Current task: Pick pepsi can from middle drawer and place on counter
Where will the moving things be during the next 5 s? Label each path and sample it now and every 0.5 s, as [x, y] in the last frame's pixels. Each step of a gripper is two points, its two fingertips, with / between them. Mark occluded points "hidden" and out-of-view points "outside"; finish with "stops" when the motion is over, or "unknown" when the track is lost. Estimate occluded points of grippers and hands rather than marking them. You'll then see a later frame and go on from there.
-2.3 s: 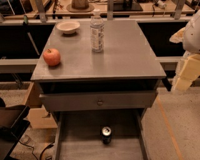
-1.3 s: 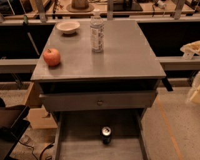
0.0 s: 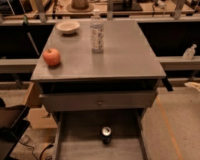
robot gripper: [185, 84]/[199, 133] [183, 85]/[199, 135] [172, 91]/[184, 141] [159, 102]/[165, 147] [146, 115]/[147, 156] [136, 114]/[136, 151] [122, 113]/[122, 148] [112, 115]/[113, 148] [106, 119]/[107, 146] [103, 124]/[103, 142] [101, 126]/[101, 140]

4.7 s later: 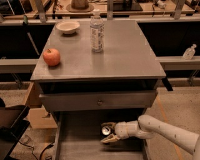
blue Pepsi can: [106, 135] [106, 135] [106, 136] [107, 135] [112, 134] [122, 128] [131, 119] [134, 113] [134, 108] [132, 85] [130, 62]
robot gripper: [101, 125]/[101, 141] [101, 127]/[101, 140] [101, 127]/[101, 139] [102, 127]/[102, 139] [106, 125]/[107, 138] [116, 118]/[116, 131] [124, 109]/[125, 122] [128, 101]/[128, 114] [127, 95]/[126, 109] [126, 71]/[123, 85] [124, 48]/[120, 62]

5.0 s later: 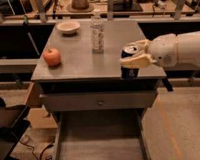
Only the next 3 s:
blue Pepsi can: [130, 62] [126, 49] [125, 42] [129, 45] [131, 47] [131, 49] [132, 51]
robot gripper: [124, 48]/[120, 62] [120, 35]/[116, 48] [120, 28]/[117, 40] [125, 32]/[121, 43] [127, 34]/[123, 45] [128, 37]/[124, 48] [128, 39]/[124, 50]

